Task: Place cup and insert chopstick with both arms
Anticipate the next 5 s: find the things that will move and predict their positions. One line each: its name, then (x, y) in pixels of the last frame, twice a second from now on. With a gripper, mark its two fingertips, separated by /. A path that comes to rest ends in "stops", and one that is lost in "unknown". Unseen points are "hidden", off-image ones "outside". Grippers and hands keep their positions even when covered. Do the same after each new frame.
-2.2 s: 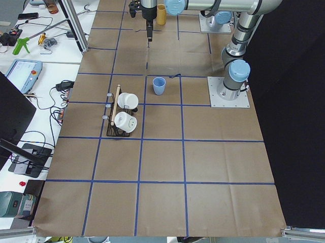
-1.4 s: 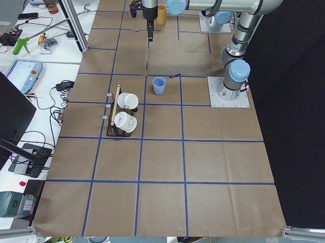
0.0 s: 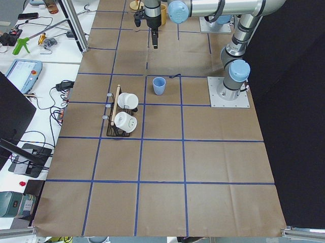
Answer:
light blue cup: (159, 86) (159, 86) (159, 86) (159, 85) (158, 83) (153, 69) (148, 54) (147, 46) (148, 44) stops
right gripper: (155, 49)/(155, 47) (156, 61)/(156, 59) (157, 74)/(157, 72) (158, 83)/(158, 80) (158, 80)/(158, 78) (153, 66)/(153, 64) (148, 50)/(148, 48) (146, 42)/(146, 40) (148, 40)/(148, 38) (148, 39)/(148, 37) (148, 36)/(148, 34)

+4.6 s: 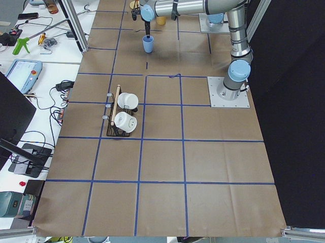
pink chopstick: hidden hidden (158, 9) hidden hidden (147, 16) (147, 19) (145, 24) (144, 30) (143, 34) (142, 37)
right gripper: (148, 38)/(148, 36) (148, 35)/(148, 33) (147, 32)/(147, 30) (151, 34)/(151, 32) (154, 36)/(154, 34) stops
left gripper: outside outside outside outside outside (141, 7)/(141, 6) (139, 10)/(139, 9) (137, 15)/(137, 14) (135, 20)/(135, 19) stops

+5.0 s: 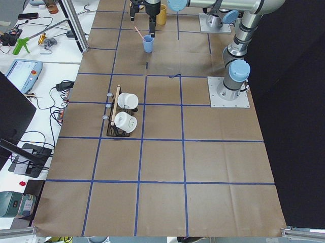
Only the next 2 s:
left gripper: (133, 21)/(133, 19) (136, 15)/(136, 13) stops

